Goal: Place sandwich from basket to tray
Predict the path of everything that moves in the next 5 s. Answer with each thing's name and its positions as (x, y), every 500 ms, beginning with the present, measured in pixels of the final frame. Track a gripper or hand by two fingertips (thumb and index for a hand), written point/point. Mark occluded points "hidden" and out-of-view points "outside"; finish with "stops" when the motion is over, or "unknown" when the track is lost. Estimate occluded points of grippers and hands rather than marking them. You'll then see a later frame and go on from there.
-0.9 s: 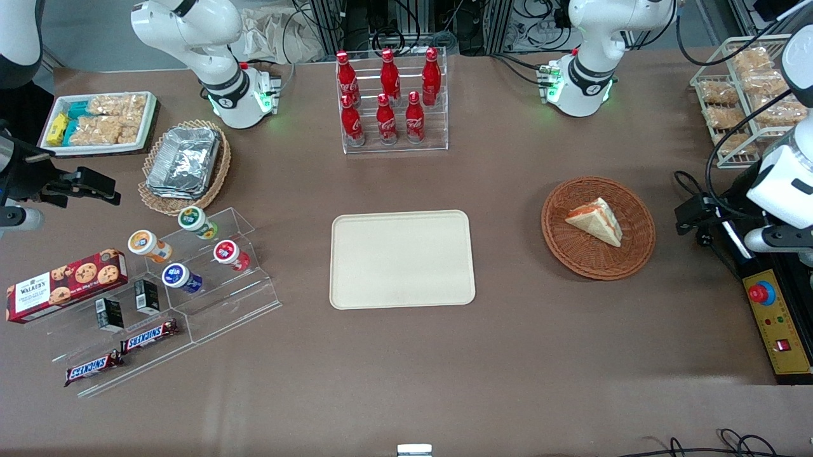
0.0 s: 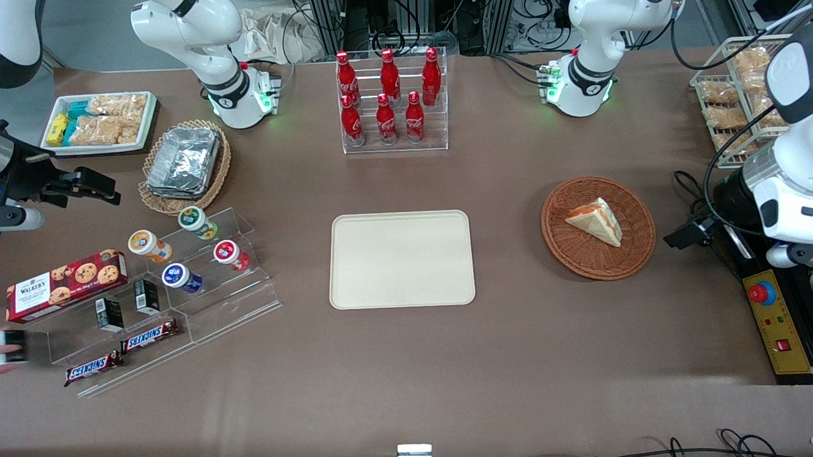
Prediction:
triangular sandwich: (597, 221) (597, 221) (597, 221) (597, 221) (597, 221) (597, 221) (602, 222) (609, 224) (616, 210) (573, 213) hidden
small black box: (11, 347) (43, 337) (69, 329) stops
human hand: (15, 366)/(20, 348) (53, 353)/(56, 338) (85, 343)/(86, 330) outside outside outside outside outside outside outside outside
gripper: (670, 244)/(704, 216) (649, 239)/(672, 206) (612, 237)/(628, 207) (601, 234)/(616, 205) (594, 226)/(608, 199) (590, 229)/(604, 203) (598, 229)/(604, 218) (608, 225)/(612, 218) (636, 201)/(643, 194) (558, 200)/(568, 195) (493, 221)/(503, 219)

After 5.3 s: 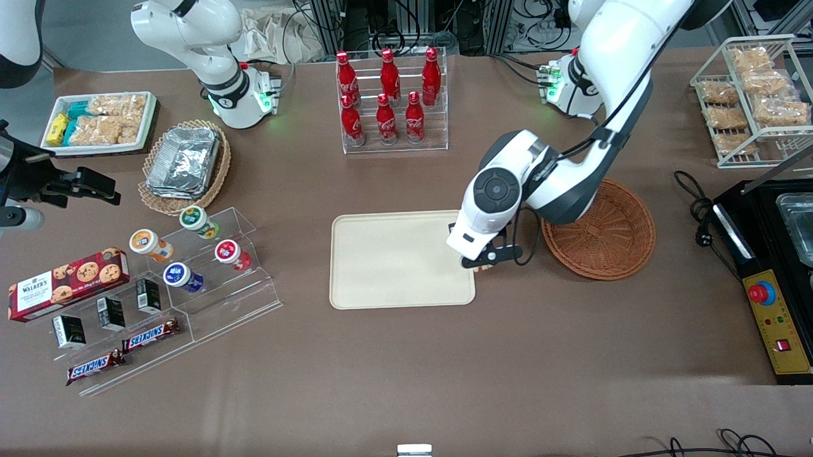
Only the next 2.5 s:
gripper: (471, 234)/(480, 232) (453, 244)/(462, 242) (446, 250)/(458, 249) (439, 262)/(474, 251) (505, 245)/(543, 220) (615, 191)/(662, 175)

